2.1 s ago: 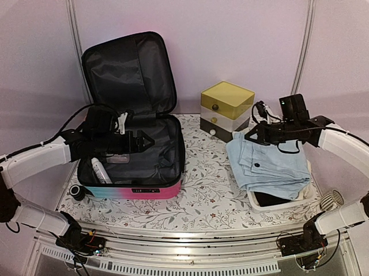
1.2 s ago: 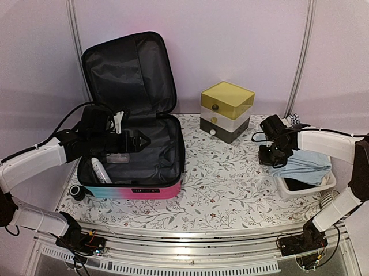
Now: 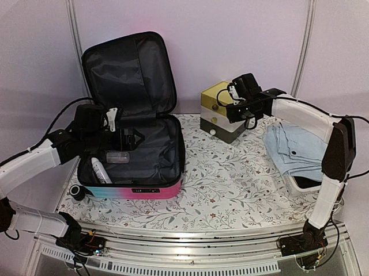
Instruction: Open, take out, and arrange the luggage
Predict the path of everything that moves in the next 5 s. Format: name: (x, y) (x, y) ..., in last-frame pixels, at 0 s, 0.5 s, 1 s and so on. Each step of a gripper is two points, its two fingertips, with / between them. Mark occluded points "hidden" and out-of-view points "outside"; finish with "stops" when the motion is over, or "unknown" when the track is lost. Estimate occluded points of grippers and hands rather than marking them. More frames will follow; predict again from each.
robot's right gripper: (227, 116)/(237, 114) (214, 145)/(219, 134) (229, 146)/(231, 135) (225, 147)/(226, 137) (225, 152)/(224, 143) (222, 151)/(221, 142) (217, 146)/(216, 137) (213, 139)/(213, 130) (213, 136)/(214, 127) (212, 133)/(213, 128) (215, 135)/(215, 130)

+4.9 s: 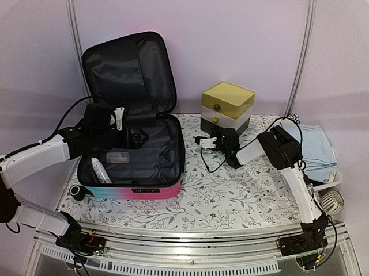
yellow-topped drawer unit: (227, 112) (229, 115) (231, 118) (231, 121) stops
dark drawer with white knob: (225, 126) (227, 129) (228, 133) (228, 136) (226, 141) (225, 145) (223, 150) (222, 153) stops
robot's left gripper: (129, 136)/(148, 137) (129, 136)/(148, 137) (129, 136)/(148, 137) (129, 136)/(148, 136) (129, 135)/(147, 136) (129, 135)/(148, 135) (129, 135)/(148, 135) (129, 135)/(148, 135) (129, 136)/(147, 136) (118, 141)/(138, 141) (108, 154)/(128, 152)
robot's right gripper: (213, 134)/(214, 129) (218, 139)/(218, 134) (223, 144)/(223, 140) (221, 149)/(222, 144) (219, 155)/(219, 150) (217, 159)/(217, 154) (215, 165)/(215, 160) (213, 168)/(213, 163) (214, 175)/(214, 163) (213, 181)/(215, 164) (212, 169)/(223, 142)

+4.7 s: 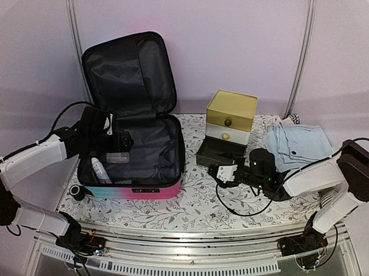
small clear plastic case: (118, 158) (118, 158) (118, 158) (118, 158) (118, 158) (118, 158) (119, 157) (122, 155) (126, 158) stops
robot's left gripper: (112, 144)/(133, 142) (105, 155)/(124, 153) (104, 159)/(124, 156) (109, 155)/(125, 142) (111, 161)/(120, 144) (113, 163)/(118, 147) (116, 163)/(120, 150) (119, 160)/(123, 148) (133, 135)/(140, 123) (166, 136)/(174, 127) (166, 139)/(177, 129)
robot's right gripper: (211, 175)/(216, 155) (211, 166)/(222, 140) (205, 160)/(218, 136) (204, 161)/(216, 137) (206, 161)/(218, 137) (208, 162)/(219, 137) (209, 162)/(220, 138) (210, 161)/(222, 137) (208, 150)/(222, 128) (197, 146)/(209, 130) (190, 150)/(201, 140)

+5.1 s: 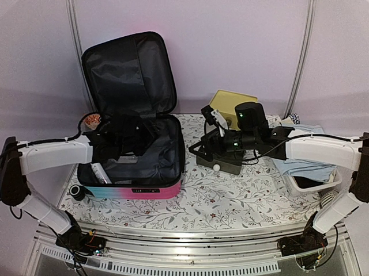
small clear plastic case: (126, 158) (126, 158) (126, 158) (128, 153) (134, 145) (155, 143) (161, 143) (163, 143) (165, 143) (182, 144) (200, 146)
robot's left gripper: (149, 141)/(160, 129) (110, 163)/(117, 146) (122, 164)/(127, 150) (126, 159)/(129, 149) (129, 142)/(133, 132) (152, 144)/(157, 133) (159, 144)/(164, 133) (163, 145)/(167, 134) (161, 146)/(167, 130) (153, 143)/(161, 121) (136, 132)/(149, 113)
robot's right gripper: (190, 150)/(201, 140) (191, 151)/(203, 142) (194, 150)/(206, 141) (194, 151)/(207, 141) (190, 151)/(202, 142) (168, 141)/(181, 136) (164, 149)/(176, 144) (166, 150)/(177, 145) (168, 150)/(176, 146) (192, 144)/(200, 140) (219, 145)/(227, 141)

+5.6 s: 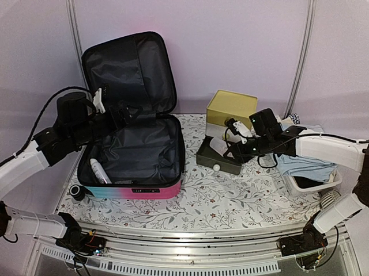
dark drawer with white knob: (221, 155) (221, 155) (221, 155) (221, 155) (221, 155) (221, 155) (221, 155) (222, 154) (223, 151) (224, 148) (225, 144)
small clear plastic case: (222, 148) (223, 147) (225, 152) (226, 155) (224, 156) (224, 156) (224, 156) (224, 156) hidden hidden hidden
robot's left gripper: (126, 117)/(141, 108) (131, 120)/(146, 114) (135, 124)/(150, 118) (134, 123)/(150, 118) (121, 127)/(135, 119) (126, 129)/(139, 121) (130, 132)/(143, 125) stops
robot's right gripper: (225, 156)/(233, 151) (225, 153)/(234, 147) (225, 155)/(236, 148) (229, 154)/(243, 144) (222, 153)/(232, 146) (214, 164)/(220, 158) (215, 171)/(218, 168) (224, 168)/(224, 168) (230, 167)/(230, 167) (228, 161)/(229, 160) (227, 158)/(227, 157)

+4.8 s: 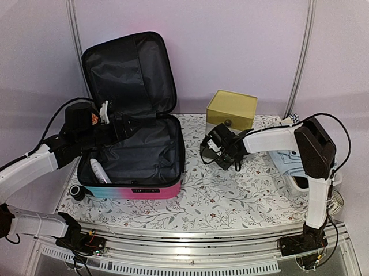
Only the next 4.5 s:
dark drawer with white knob: (224, 147) (227, 141) (227, 141) (227, 141) (227, 141) (227, 141) (227, 141) (227, 140) stops
robot's right gripper: (226, 159)/(226, 158) (229, 154)/(229, 154) (229, 154)/(229, 153) (230, 153)/(230, 153) (225, 153)/(226, 153) (222, 150)/(222, 150) (226, 158)/(226, 157) (231, 153)/(231, 152) (222, 158)/(225, 153) (217, 156)/(220, 149)

